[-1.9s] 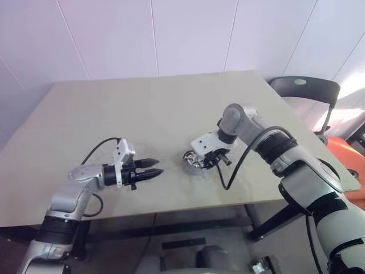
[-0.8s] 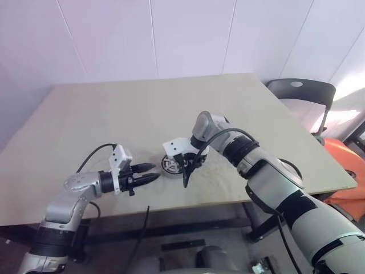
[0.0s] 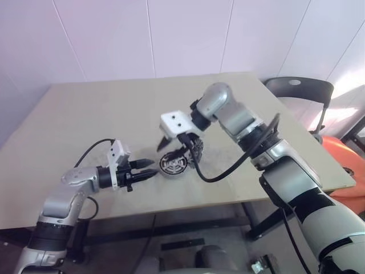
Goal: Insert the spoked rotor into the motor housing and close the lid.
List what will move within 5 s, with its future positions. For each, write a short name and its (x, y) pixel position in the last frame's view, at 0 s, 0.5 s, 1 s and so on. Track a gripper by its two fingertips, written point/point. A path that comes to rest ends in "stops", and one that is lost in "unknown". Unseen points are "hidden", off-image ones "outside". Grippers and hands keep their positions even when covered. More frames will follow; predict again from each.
left gripper: (155, 162)/(159, 171) (150, 156)/(154, 165) (144, 158)/(148, 167) (143, 160)/(146, 169) (142, 159)/(146, 169) (141, 161)/(145, 170) (140, 161)/(144, 170) (140, 162)/(145, 171) (142, 164)/(146, 173) stops
right gripper: (157, 151)/(166, 160) (207, 108)/(206, 116) (215, 135)/(213, 139) (206, 155)/(204, 157) (195, 155)/(193, 158) (186, 155)/(184, 158) (177, 156)/(174, 159) (172, 152)/(170, 158) (171, 149)/(167, 161) (171, 146)/(164, 165) (173, 147)/(164, 165)

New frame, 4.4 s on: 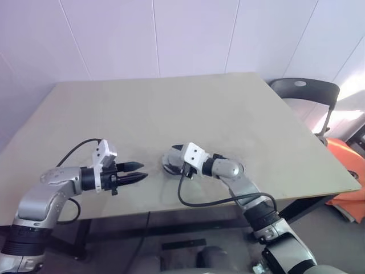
right gripper: (171, 146)/(164, 166) (172, 147)/(164, 165) (174, 147)/(165, 165) (174, 148)/(165, 164) (174, 147)/(165, 164) (175, 148)/(168, 164) (176, 150)/(170, 166) (175, 151)/(170, 168) (173, 153)/(170, 170) stops

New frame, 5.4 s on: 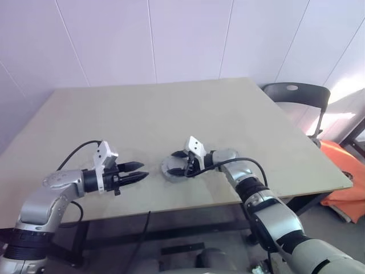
round gray motor housing with hinged lid: (175, 168) (175, 168) (175, 168) (175, 169) (176, 169) (176, 170) (179, 170) (182, 171) stops
left gripper: (144, 164)/(149, 174) (153, 162)/(157, 170) (164, 160)/(167, 165) (174, 159)/(175, 161) (176, 160)/(177, 162) (178, 162)/(179, 163) (180, 160)/(181, 161) (181, 158)/(182, 160) (180, 160)/(181, 161) (177, 163)/(178, 165) (177, 167)/(178, 169)
right gripper: (171, 154)/(167, 171) (171, 154)/(167, 171) (171, 154)/(167, 171) (171, 154)/(167, 171) (171, 154)/(167, 171) (172, 155)/(168, 171) (175, 154)/(172, 171) (180, 151)/(176, 169) (184, 145)/(178, 162) (185, 142)/(178, 158) (187, 139)/(178, 153)

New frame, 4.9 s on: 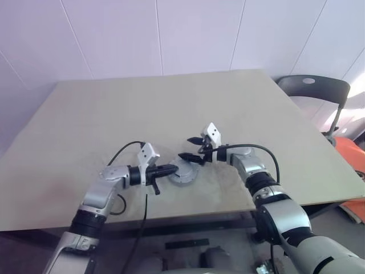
round gray motor housing with hinged lid: (183, 171) (182, 171) (183, 171) (184, 169) (181, 169) (178, 169) (177, 169) (174, 169) (172, 168) stops
left gripper: (177, 167)/(179, 169) (177, 168)/(178, 170) (176, 168)/(178, 170) (175, 170)/(177, 172) (171, 174)/(172, 176) (167, 176)/(168, 178) (166, 176)/(167, 178) (166, 176)/(167, 178) (159, 171)/(160, 173) (144, 154)/(144, 157) (138, 152)/(139, 153)
right gripper: (186, 139)/(178, 154) (189, 138)/(180, 151) (208, 159)/(202, 164) (206, 167)/(200, 172) (200, 170)/(196, 173) (192, 169)/(188, 171) (183, 165)/(178, 166) (175, 163)/(178, 166) (171, 162)/(178, 166) (171, 157)/(178, 165) (172, 155)/(178, 164)

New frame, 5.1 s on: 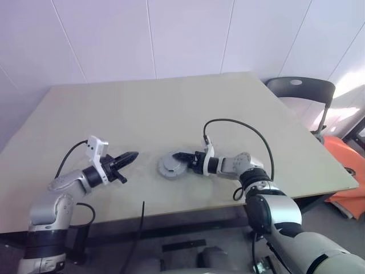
round gray motor housing with hinged lid: (172, 166) (179, 151) (173, 139) (169, 134) (169, 134) (169, 134) (170, 135) stops
left gripper: (137, 152)/(139, 154) (139, 158)/(140, 160) (140, 143)/(141, 146) (144, 132)/(144, 137) (153, 129)/(151, 135) (147, 129)/(145, 138) (155, 130)/(152, 141) (166, 128)/(162, 140) (167, 124)/(163, 137) (173, 127)/(167, 140) (178, 132)/(172, 144)
right gripper: (172, 155)/(178, 164) (180, 141)/(183, 151) (175, 129)/(179, 141) (171, 124)/(177, 136) stops

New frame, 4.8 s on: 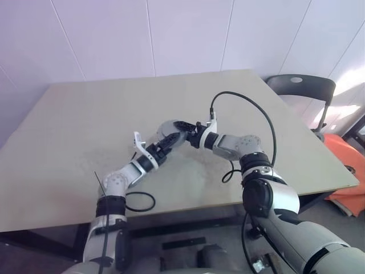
round gray motor housing with hinged lid: (172, 134) (173, 134) (173, 135) (173, 135) (174, 138) (173, 138) (155, 131) (112, 119) (100, 128) (81, 140) (81, 137)
left gripper: (180, 134)/(173, 145) (175, 130)/(170, 141) (171, 126)/(167, 139) (171, 127)/(168, 139) (171, 128)/(167, 139) (169, 128)/(165, 138) (149, 121)/(147, 132) (102, 110)/(103, 120) (91, 118)/(91, 128) (72, 130)/(73, 139) (74, 127)/(74, 137)
right gripper: (173, 123)/(179, 136) (173, 124)/(179, 136) (173, 124)/(179, 136) (173, 124)/(179, 137) (168, 125)/(175, 138) (168, 125)/(174, 139) (170, 124)/(175, 137) (176, 123)/(182, 135) (200, 130)/(204, 132) (205, 129)/(203, 140) (208, 125)/(203, 137)

